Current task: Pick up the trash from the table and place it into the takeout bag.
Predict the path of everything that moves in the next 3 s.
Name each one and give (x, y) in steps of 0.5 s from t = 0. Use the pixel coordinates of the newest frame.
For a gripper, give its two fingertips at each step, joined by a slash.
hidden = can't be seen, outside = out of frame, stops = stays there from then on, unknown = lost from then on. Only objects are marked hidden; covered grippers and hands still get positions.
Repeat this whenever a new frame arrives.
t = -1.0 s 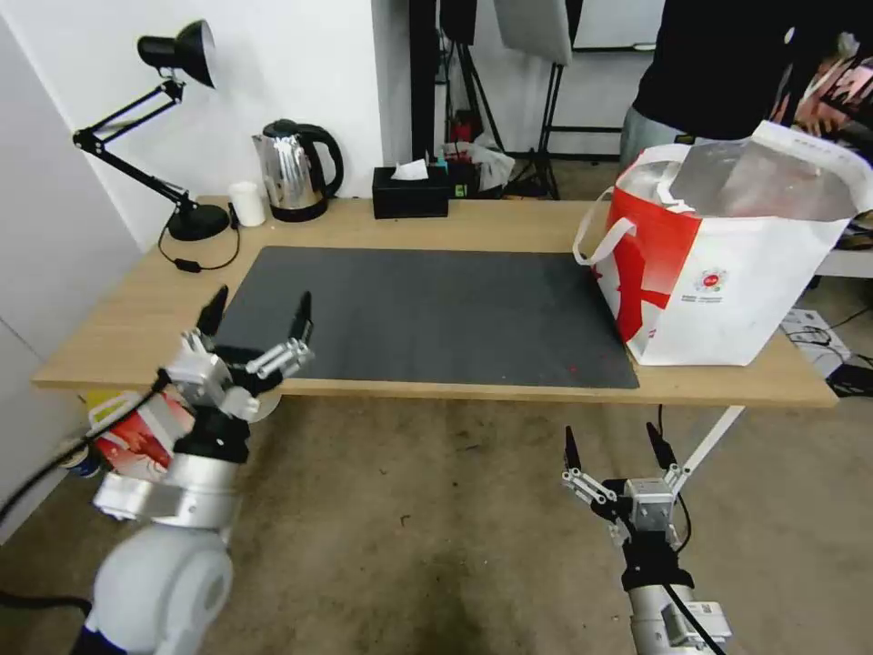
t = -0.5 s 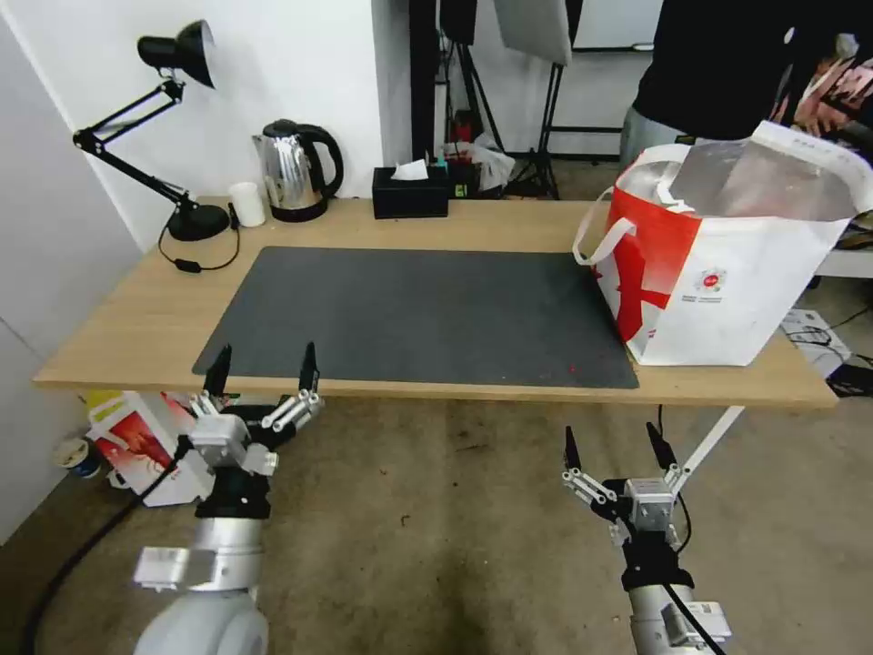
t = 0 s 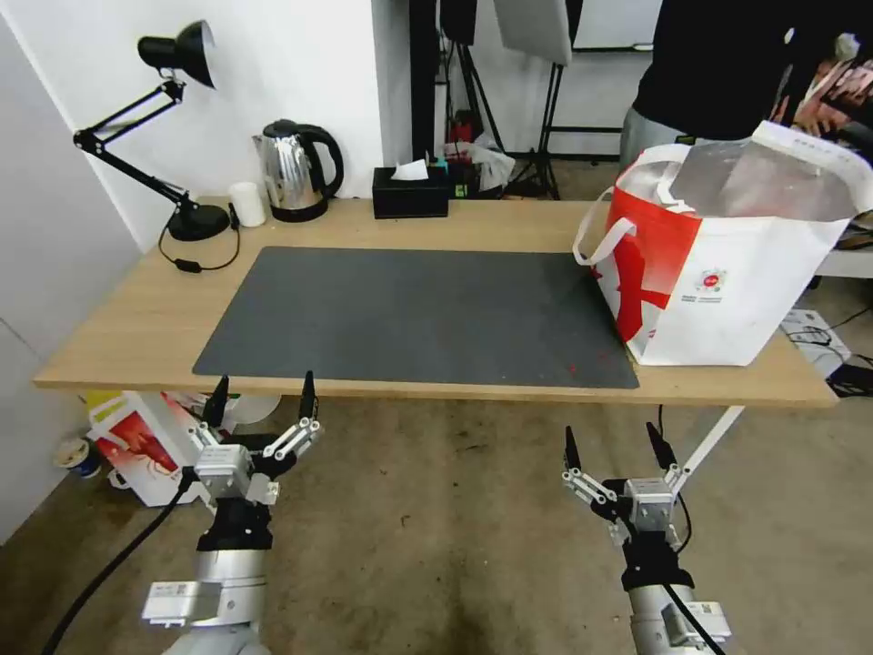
robot's left gripper: (229, 378)/(309, 373) (250, 411)/(325, 407) (256, 424)/(330, 419) (254, 424)/(329, 421) (238, 414)/(315, 412) (238, 414)/(315, 412) unknown

